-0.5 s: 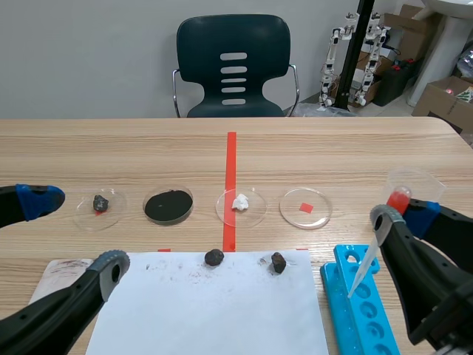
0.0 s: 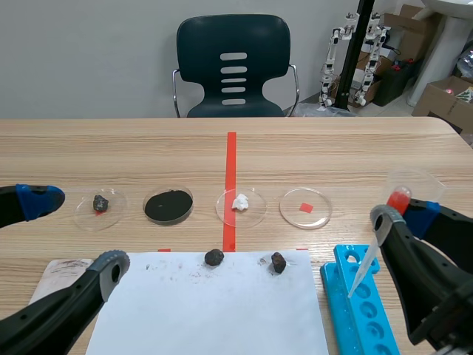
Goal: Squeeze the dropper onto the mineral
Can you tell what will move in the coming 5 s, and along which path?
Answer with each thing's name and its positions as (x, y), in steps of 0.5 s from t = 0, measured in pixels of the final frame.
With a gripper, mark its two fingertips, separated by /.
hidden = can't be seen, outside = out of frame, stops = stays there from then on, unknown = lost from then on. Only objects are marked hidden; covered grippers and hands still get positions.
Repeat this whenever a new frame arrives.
clear plastic dropper with red band: (381, 233) (375, 210) (369, 188) (349, 141) (272, 131) (237, 140) (232, 144) (234, 147) (234, 151) stops
robot's right gripper: (380, 221)/(394, 215) (380, 219)/(394, 213) (367, 173)/(379, 167) (346, 126)/(357, 122) (268, 116)/(276, 111) (224, 128)/(231, 124) (229, 134)/(236, 130) (231, 135)/(238, 131) (227, 134)/(234, 130) stops

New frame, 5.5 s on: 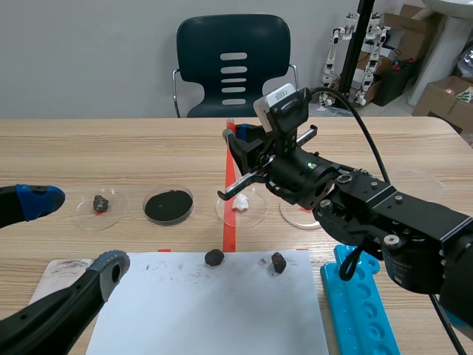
clear plastic dropper with red band: (234, 152) (232, 154) (231, 154) (231, 154) (239, 146) (287, 175) (336, 203) (343, 211) (351, 219) stops
robot's right gripper: (229, 135)/(232, 133) (228, 136)/(230, 135) (228, 136)/(229, 135) (228, 136)/(229, 135) (239, 123)/(240, 122) (299, 117)/(301, 116) (339, 185)/(341, 184) (361, 207)/(363, 206) stops

